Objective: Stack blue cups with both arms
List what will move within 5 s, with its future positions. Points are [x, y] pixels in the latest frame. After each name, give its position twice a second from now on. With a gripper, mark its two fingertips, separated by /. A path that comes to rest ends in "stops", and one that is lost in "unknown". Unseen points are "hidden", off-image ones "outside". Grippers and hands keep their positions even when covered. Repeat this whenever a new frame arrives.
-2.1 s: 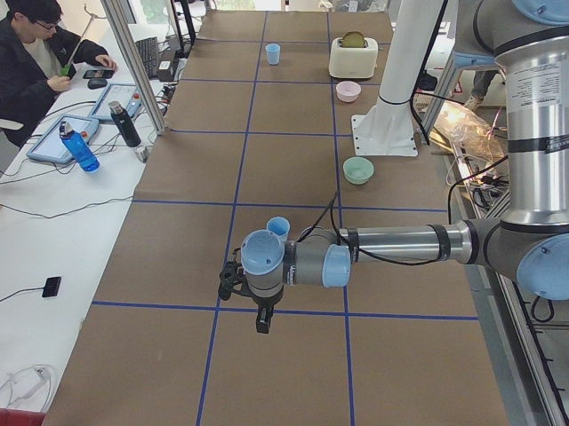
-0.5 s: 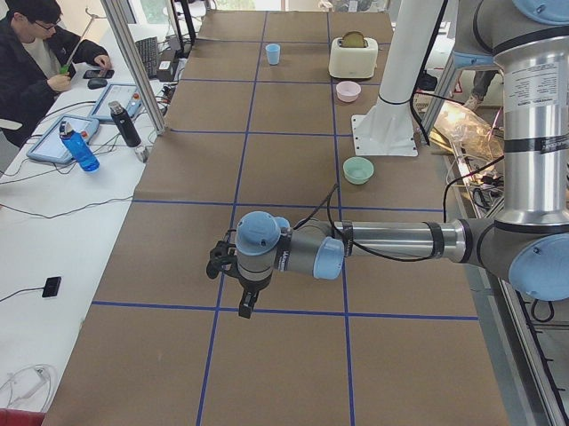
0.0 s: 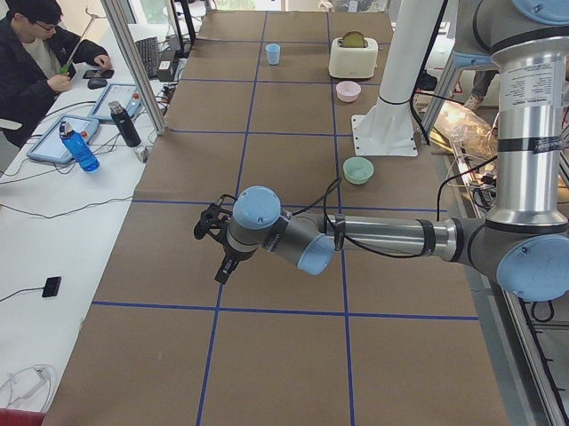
light blue cup: hidden hidden hidden [279, 231] [274, 210] [268, 189] [264, 169] [269, 151] [275, 133] [280, 123] [282, 124]
robot's left gripper: [223, 277]/[240, 249] [239, 253]/[247, 227] [260, 246]/[267, 224] [271, 247]/[277, 232] [275, 239]/[275, 239] [278, 216]/[278, 216] [260, 171]/[260, 170] [265, 126]/[265, 126] [275, 121]/[275, 120] [280, 125]/[280, 125] [282, 125]/[282, 125]

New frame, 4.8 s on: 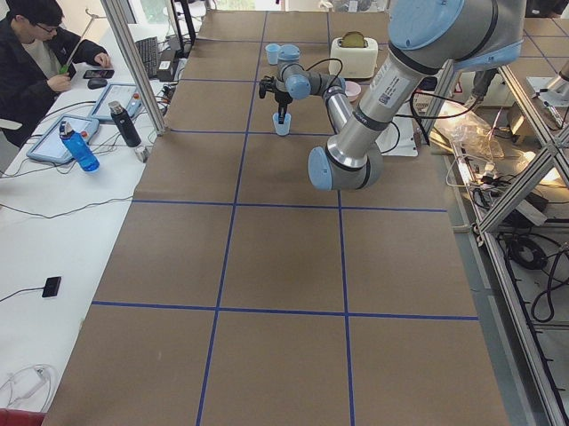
light blue cup: [273, 54] hidden hidden hidden [273, 54] [273, 54] [273, 54] [270, 54] [266, 54] [261, 54] [260, 68]
robot's left gripper: [281, 125]/[281, 125] [278, 124]/[279, 116] [256, 134]/[262, 120] [219, 190]/[233, 172] [225, 294]/[239, 265] [242, 332]/[253, 299] [246, 336]/[256, 302] [247, 336]/[257, 303] [247, 337]/[257, 303] [250, 337]/[260, 304] [265, 326]/[268, 292]
robot's right gripper: [278, 7]/outside [277, 7]/outside [274, 5]/outside [268, 12]/[264, 5] [268, 29]/[264, 22] [273, 42]/[269, 34] [276, 49]/[272, 41] [276, 51]/[273, 45] [272, 49]/[272, 49] [263, 48]/[263, 48] [260, 61]/[260, 60]

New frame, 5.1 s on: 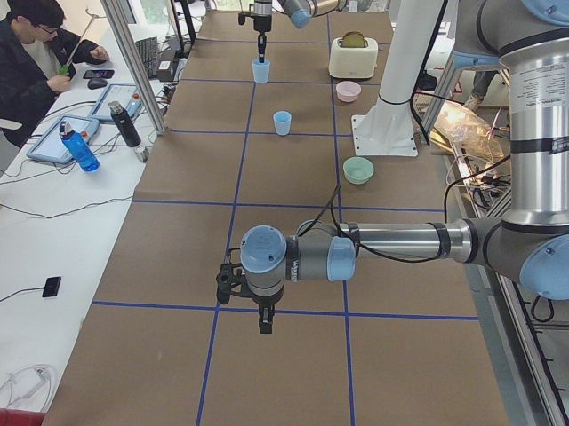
light blue cup: [260, 71] [276, 93] [282, 106] [283, 114] [282, 119] stops
robot's right gripper: [262, 65]/[262, 65] [279, 90]/[279, 89] [286, 101]/[286, 101] [285, 107]/[285, 107] [281, 110]/[282, 105] [263, 91]/[265, 81] [246, 52]/[245, 43] [256, 24]/[254, 16] [274, 13]/[274, 5] [280, 13]/[281, 4] [280, 13]/[281, 5]

